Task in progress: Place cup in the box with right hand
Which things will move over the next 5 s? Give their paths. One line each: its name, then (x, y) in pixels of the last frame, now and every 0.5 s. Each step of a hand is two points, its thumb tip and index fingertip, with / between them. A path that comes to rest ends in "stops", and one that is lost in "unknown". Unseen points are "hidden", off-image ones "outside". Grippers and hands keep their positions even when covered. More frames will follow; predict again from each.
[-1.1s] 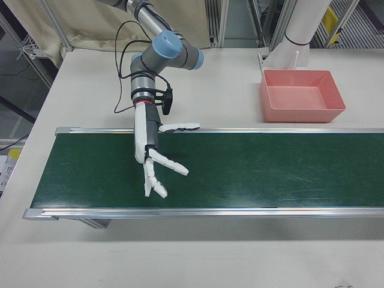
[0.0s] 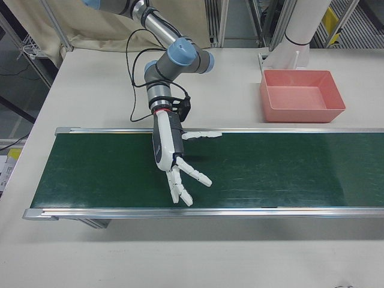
blue plastic cup: hidden hidden (381, 164) (353, 162) (323, 159) (290, 158) (254, 158) (219, 157) (229, 134) (258, 101) (278, 82)
robot hand: (221, 134)/(211, 184) (225, 133)/(216, 182) (228, 131)/(222, 181) (229, 133)/(223, 181) (231, 135)/(224, 182) (232, 134)/(226, 182) (232, 135)/(227, 180) (229, 141)/(223, 180) (242, 119)/(245, 154) (261, 85)/(278, 118) (277, 66)/(300, 96)

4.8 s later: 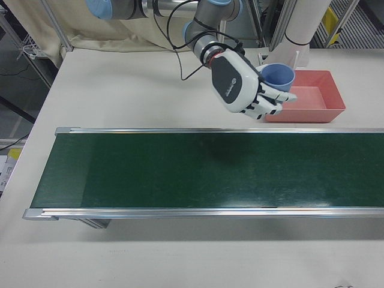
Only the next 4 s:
blue plastic cup: (274, 83) (285, 81) (296, 80) (294, 86) (287, 95) (292, 95) (296, 93) (293, 89) (291, 88)
robot hand: (272, 66)/(296, 98) (284, 66)/(305, 93) (296, 67)/(314, 88) (303, 62)/(319, 87) (308, 56)/(323, 87) (292, 55)/(305, 88) (269, 57)/(280, 91) (188, 84)/(186, 127) (146, 98)/(137, 145)

